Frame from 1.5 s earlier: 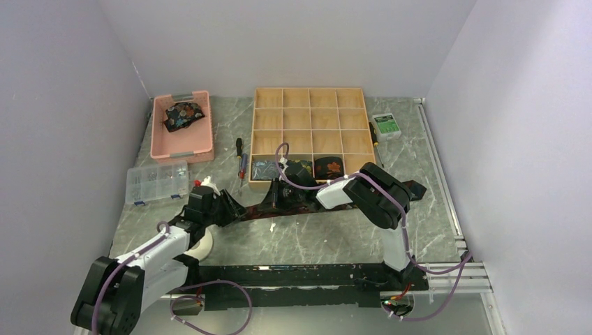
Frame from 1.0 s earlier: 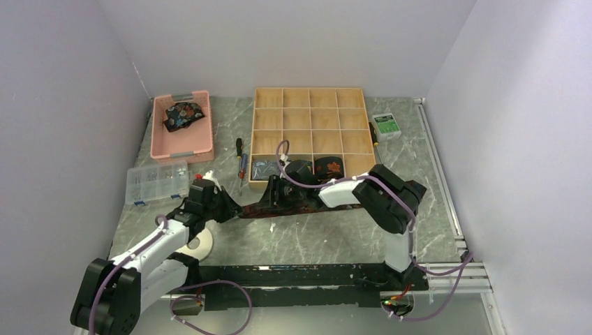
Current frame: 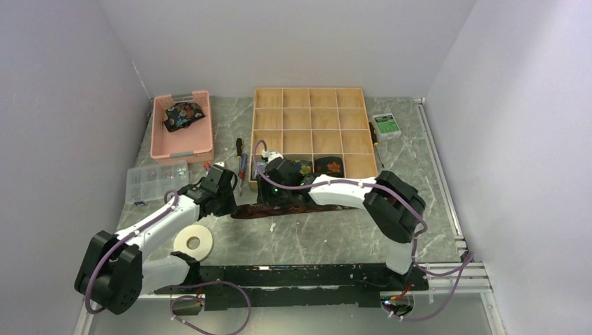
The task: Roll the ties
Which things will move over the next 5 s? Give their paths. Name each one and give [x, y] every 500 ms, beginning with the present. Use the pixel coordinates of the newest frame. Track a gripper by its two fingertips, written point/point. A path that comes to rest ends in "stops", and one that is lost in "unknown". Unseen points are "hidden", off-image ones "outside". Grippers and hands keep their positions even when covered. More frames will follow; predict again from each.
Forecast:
robot's right gripper: [259, 201]/[268, 198] [265, 207]/[267, 206] [264, 211]/[272, 207] [259, 216]/[268, 211] [260, 212]/[269, 206] [264, 210]/[265, 209] stops

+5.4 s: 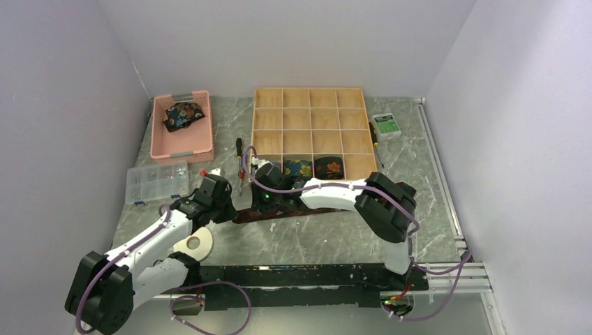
robot's left gripper: [236, 214]/[236, 214] [236, 214]/[237, 214] [252, 208]/[252, 208] [256, 205]/[256, 205] [263, 205]/[263, 205] [265, 207]/[277, 207] [260, 199]/[284, 199] [228, 209]/[249, 200] [234, 209]/[251, 199] [237, 214]/[251, 205] [240, 214]/[251, 207]
robot's right gripper: [253, 210]/[254, 210] [252, 216]/[253, 216] [249, 215]/[250, 215] [260, 213]/[266, 212] [287, 212]/[293, 212] [293, 213]/[300, 212] [287, 214]/[297, 212] [266, 203]/[277, 204] [265, 206]/[271, 208] [262, 209]/[264, 210] [261, 210]/[263, 211]

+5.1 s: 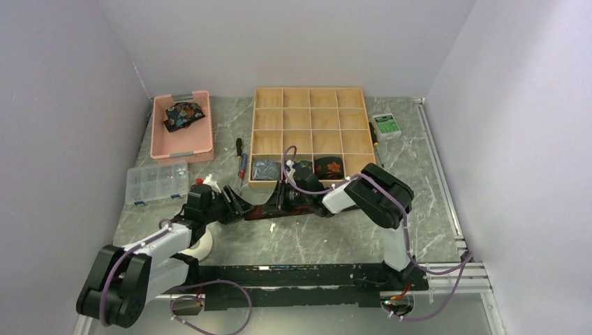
robot's left gripper: [243, 213]/[253, 207] [249, 212]/[255, 209] [252, 212]/[252, 212] [243, 211]/[243, 211] [241, 206]/[242, 206] [246, 209]/[246, 209] [258, 210]/[259, 211] [263, 211]/[278, 216] [246, 206]/[268, 205] [229, 212]/[245, 203] [238, 210]/[251, 200]
robot's right gripper: [261, 210]/[263, 211] [262, 211]/[264, 211] [260, 209]/[266, 211] [273, 204]/[286, 204] [293, 201]/[307, 201] [306, 202]/[319, 203] [312, 208]/[326, 209] [313, 207]/[327, 208] [296, 205]/[309, 205] [264, 206]/[276, 208] [264, 208]/[271, 210]

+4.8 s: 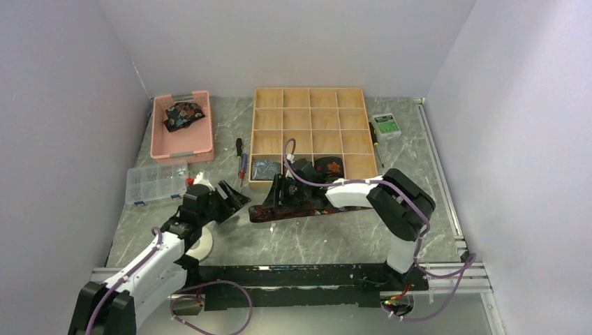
dark red patterned tie: [323, 206] [322, 207] [321, 207] [321, 207] [317, 207] [312, 205] stops
robot's left gripper: [236, 209]/[249, 199] [241, 217]/[254, 208] [243, 218]/[253, 211] [249, 215]/[255, 211] [250, 212]/[250, 211] [239, 205]/[240, 205] [240, 206]/[241, 206] [253, 203]/[255, 204] [257, 204]/[274, 210] [251, 204]/[276, 203] [226, 203]/[245, 193]
robot's right gripper: [262, 206]/[272, 208] [261, 209]/[265, 210] [261, 212]/[264, 213] [261, 212]/[264, 213] [260, 209]/[270, 211] [287, 193]/[299, 193] [302, 202]/[315, 202] [308, 205]/[321, 205] [313, 207]/[326, 207] [310, 209]/[323, 209] [268, 198]/[281, 198]

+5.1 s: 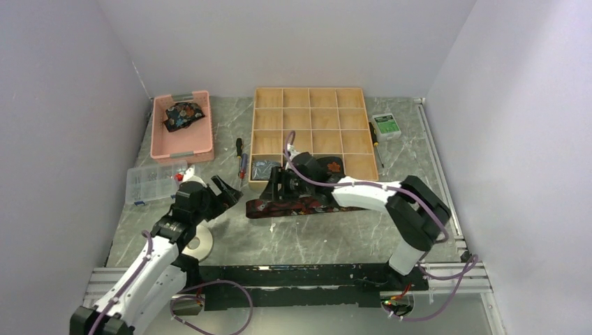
dark red patterned tie: [312, 205] [313, 205] [314, 205] [312, 205] [311, 205] [306, 204] [300, 202] stops
robot's left gripper: [223, 205]/[241, 193] [233, 207]/[246, 194] [243, 211]/[253, 201] [247, 210]/[255, 202] [254, 210]/[257, 208] [254, 207]/[255, 207] [238, 205]/[241, 205] [243, 208]/[245, 208] [249, 209]/[265, 213] [251, 205]/[275, 205] [224, 201]/[242, 190]
robot's right gripper: [261, 198]/[274, 198] [263, 206]/[273, 206] [270, 207]/[274, 208] [264, 206]/[268, 207] [264, 207]/[267, 207] [268, 203]/[280, 205] [298, 202]/[312, 202] [315, 203]/[329, 204] [318, 206]/[332, 207] [312, 210]/[325, 210] [277, 206]/[289, 207]

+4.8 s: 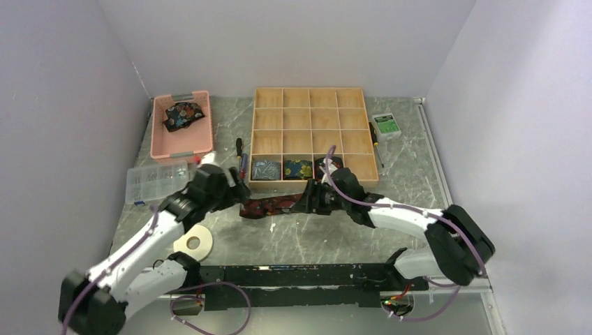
robot's left gripper: [229, 200]/[250, 192] [230, 208]/[244, 196] [233, 207]/[246, 197] [236, 209]/[248, 200] [242, 209]/[250, 203] [246, 209]/[253, 204] [250, 207]/[251, 206] [246, 201]/[248, 201] [251, 197]/[253, 198] [265, 201]/[267, 202] [269, 203]/[289, 210]
robot's right gripper: [292, 208]/[304, 210] [257, 203]/[268, 205] [253, 204]/[261, 205] [254, 206]/[257, 207] [256, 207]/[259, 207] [258, 206]/[260, 206] [257, 204]/[266, 205] [291, 200]/[305, 200] [315, 199]/[329, 200] [321, 200]/[335, 202] [321, 201]/[335, 203]

